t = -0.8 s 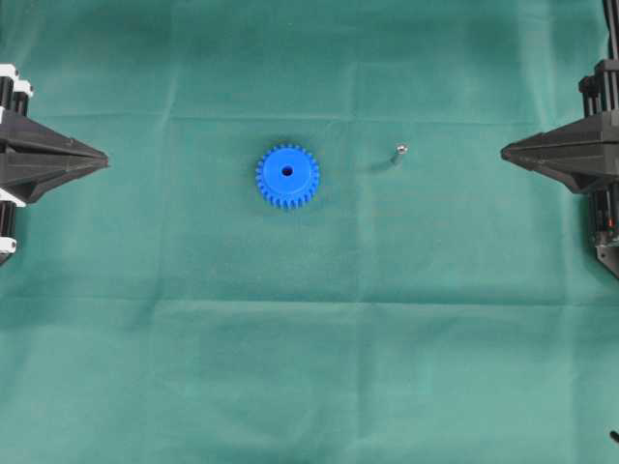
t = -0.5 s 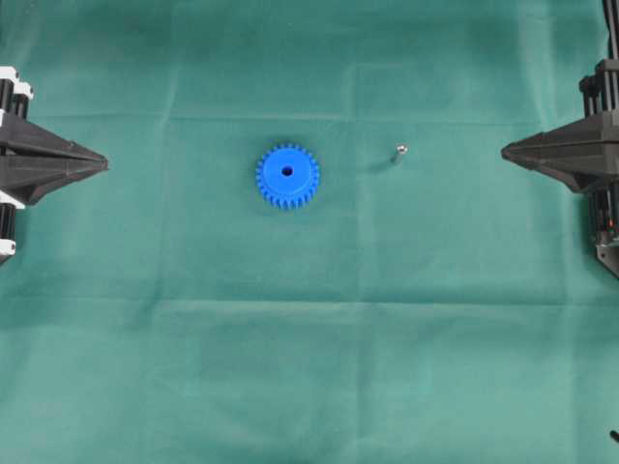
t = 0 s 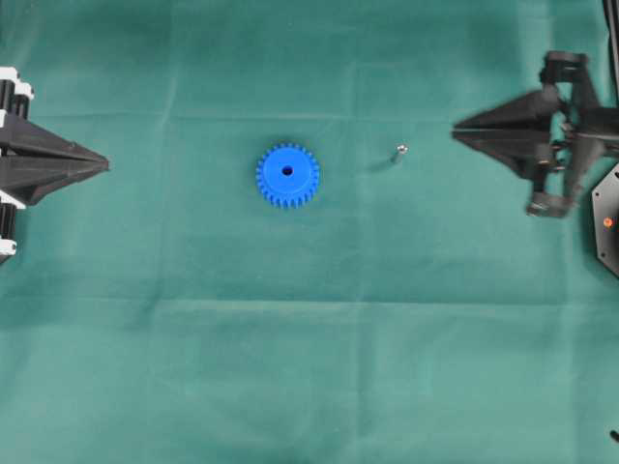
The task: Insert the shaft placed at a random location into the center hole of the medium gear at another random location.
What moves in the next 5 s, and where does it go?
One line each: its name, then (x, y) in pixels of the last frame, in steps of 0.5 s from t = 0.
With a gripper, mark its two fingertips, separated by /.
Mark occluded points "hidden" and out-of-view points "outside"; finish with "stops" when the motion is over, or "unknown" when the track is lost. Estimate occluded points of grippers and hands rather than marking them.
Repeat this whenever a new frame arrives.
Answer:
small metal shaft: (399, 155) (399, 155) (399, 154) (398, 154) (395, 146) (394, 137) (365, 139) (323, 147) (303, 154) (284, 162) (280, 162)
robot's right gripper: (445, 139)/(448, 116) (397, 163)/(410, 109) (384, 169)/(398, 119) (389, 153)/(393, 136) (389, 146)/(391, 139) (387, 126)/(389, 118) (368, 126)/(370, 118) (291, 143)/(293, 135) (272, 151)/(274, 143) (270, 158)/(271, 150) (267, 159)/(269, 151)

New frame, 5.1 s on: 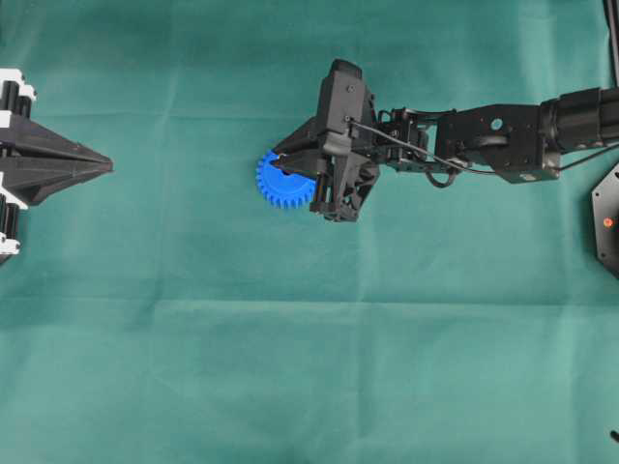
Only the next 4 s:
robot's right gripper: (267, 158)/(269, 150) (266, 151)/(267, 142) (264, 156)/(265, 148) (264, 156)/(265, 148) (264, 151)/(265, 142) (268, 161)/(269, 153) (269, 167)/(271, 159) (271, 169)/(272, 162) (268, 184)/(275, 149)

